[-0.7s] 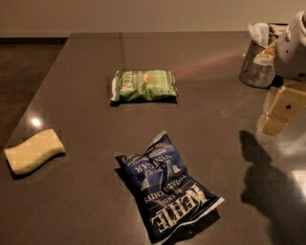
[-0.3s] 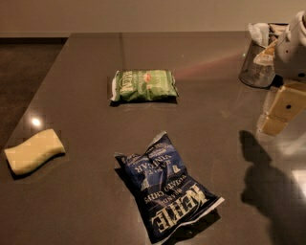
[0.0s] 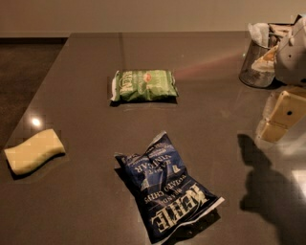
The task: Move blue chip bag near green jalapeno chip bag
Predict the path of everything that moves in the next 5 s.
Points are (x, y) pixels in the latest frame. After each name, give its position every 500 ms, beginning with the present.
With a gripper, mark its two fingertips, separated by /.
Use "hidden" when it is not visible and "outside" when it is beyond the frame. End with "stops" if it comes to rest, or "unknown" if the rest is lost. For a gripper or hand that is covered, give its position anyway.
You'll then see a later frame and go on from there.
blue chip bag: (167, 189) (167, 189) (167, 189) (167, 189) (167, 189) (167, 189) (166, 183) (166, 165) (173, 133) (177, 106) (175, 97)
robot gripper: (261, 145)/(252, 67) (245, 174)/(235, 84) (219, 194)/(211, 99) (189, 206)/(185, 112) (171, 218)/(168, 127) (161, 227)/(158, 141) (159, 212)/(160, 147) (159, 181)/(164, 147) (166, 139)/(170, 123) (173, 109)/(175, 98) (171, 99)/(174, 88)

